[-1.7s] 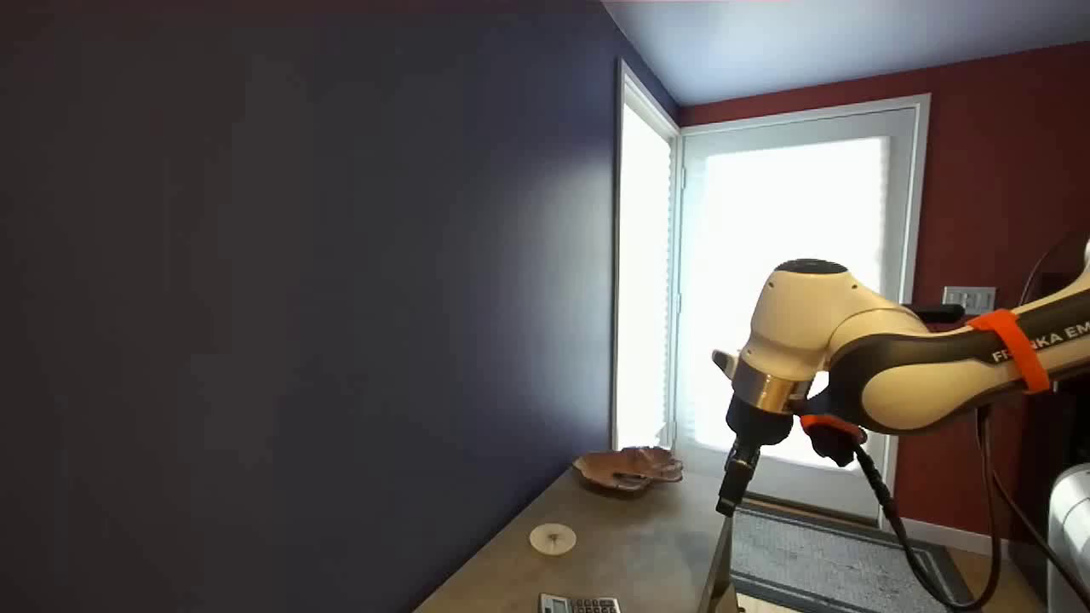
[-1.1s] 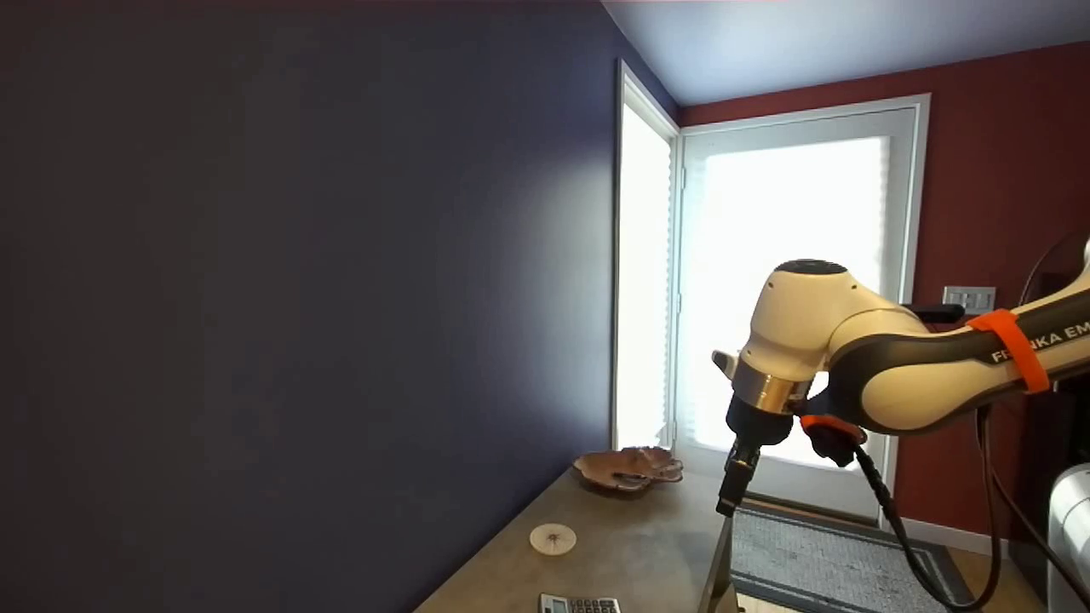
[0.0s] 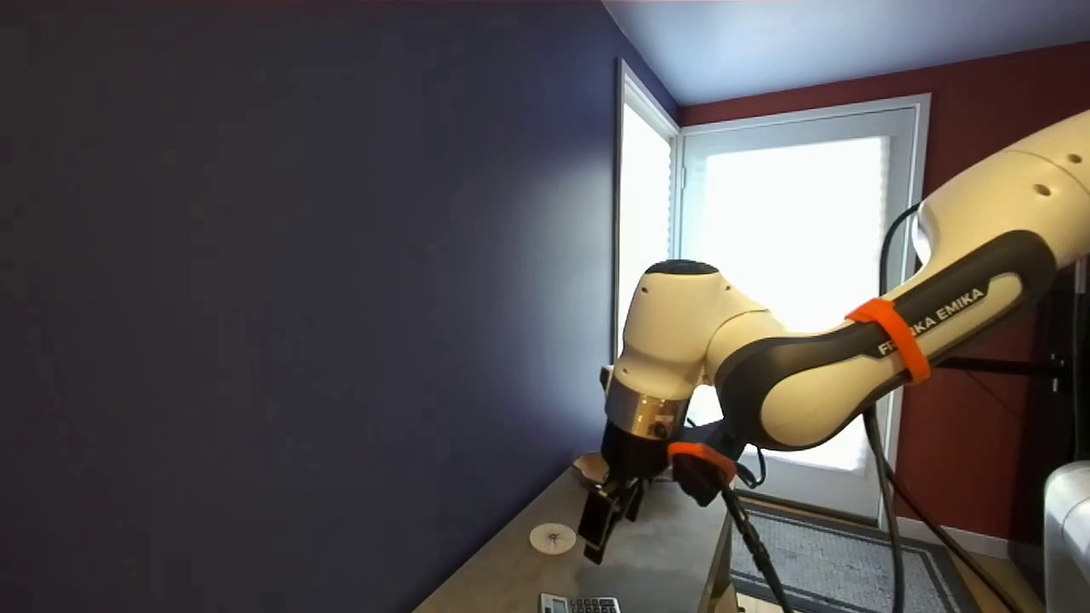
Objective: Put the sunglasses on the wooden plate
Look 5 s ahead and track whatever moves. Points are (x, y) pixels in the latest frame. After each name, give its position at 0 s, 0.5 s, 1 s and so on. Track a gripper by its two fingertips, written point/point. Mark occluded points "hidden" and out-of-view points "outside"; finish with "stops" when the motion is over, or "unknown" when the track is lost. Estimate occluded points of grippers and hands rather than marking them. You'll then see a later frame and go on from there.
gripper: (628, 514)/(596, 552) (554, 571)/outside (542, 579)/outside outside outside outside outside outside outside outside outside

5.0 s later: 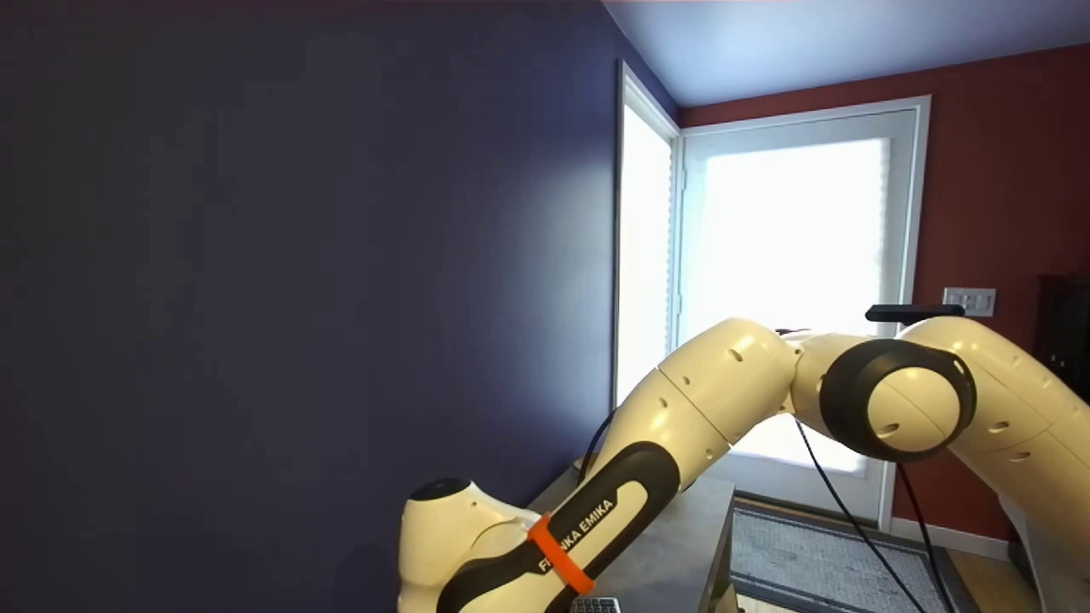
black sunglasses: hidden hidden hidden hidden hidden hidden hidden (578, 535) (588, 504) (615, 459) (639, 420)
gripper: outside outside outside outside outside outside (582, 572)/(579, 575) (593, 570)/(590, 573) (604, 506)/(600, 507) (635, 438)/(632, 438) (632, 423)/(629, 422)

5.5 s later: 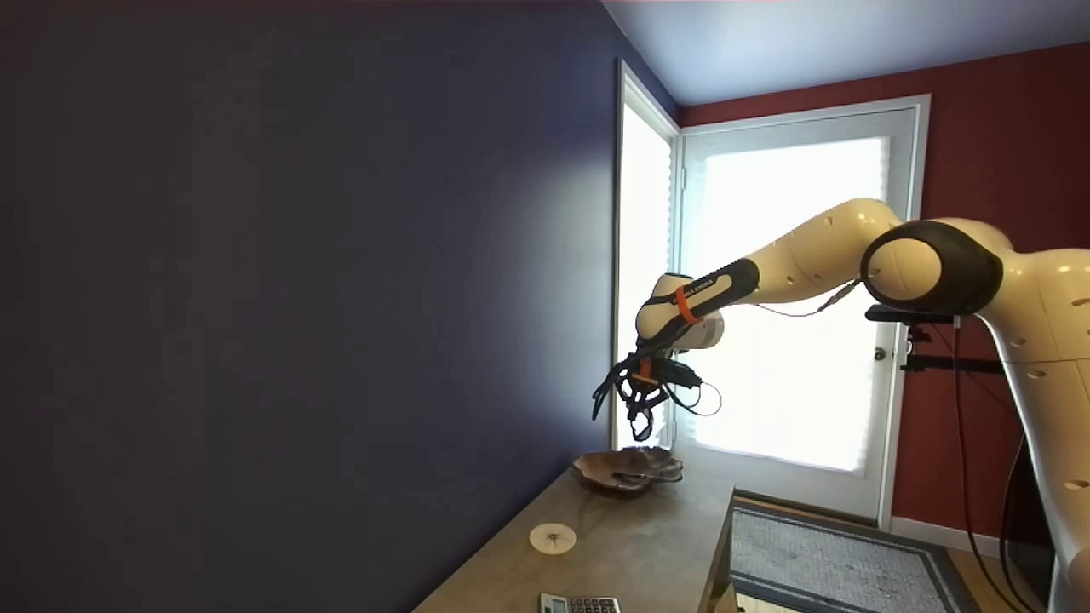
black sunglasses: (639, 417) (639, 425) (637, 441) (632, 458) (629, 467) (626, 470) (623, 470) (607, 468) stops
gripper: (633, 420)/(630, 418) (637, 425)/(634, 423) (635, 441)/(632, 440) (633, 456)/(630, 454) (629, 465)/(627, 463) (630, 469)/(620, 462) (632, 463)/(607, 449) (633, 446)/(604, 432) (642, 452)/(609, 445) (657, 429)/(622, 434) (666, 418)/(631, 427)

